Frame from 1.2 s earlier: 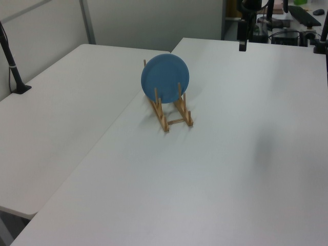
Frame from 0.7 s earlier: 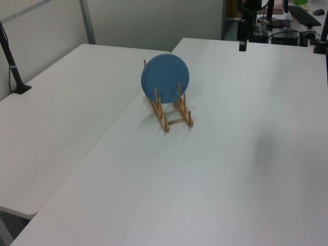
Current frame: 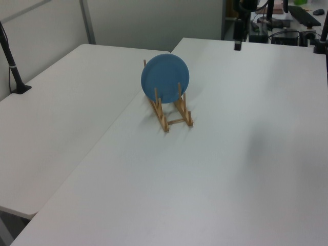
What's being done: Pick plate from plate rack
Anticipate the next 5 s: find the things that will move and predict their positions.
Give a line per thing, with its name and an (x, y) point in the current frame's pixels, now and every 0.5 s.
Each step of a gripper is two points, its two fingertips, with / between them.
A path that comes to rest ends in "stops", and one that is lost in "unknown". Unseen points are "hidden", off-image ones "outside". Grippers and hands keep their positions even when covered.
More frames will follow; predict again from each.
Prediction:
blue plate: (165, 78) (165, 78) (165, 78) (165, 78) (166, 74) (166, 58) (173, 48) (207, 79) (242, 114) (251, 140) (251, 140)
gripper: (243, 39)/(238, 49) (207, 44)/(199, 55) (190, 57)/(184, 65) (184, 60)/(181, 65) (183, 60)/(183, 61) (183, 42)/(182, 43) (187, 26)/(187, 26) (213, 59)/(213, 60) (241, 100)/(241, 100) (239, 123)/(240, 124) (227, 100)/(232, 110)

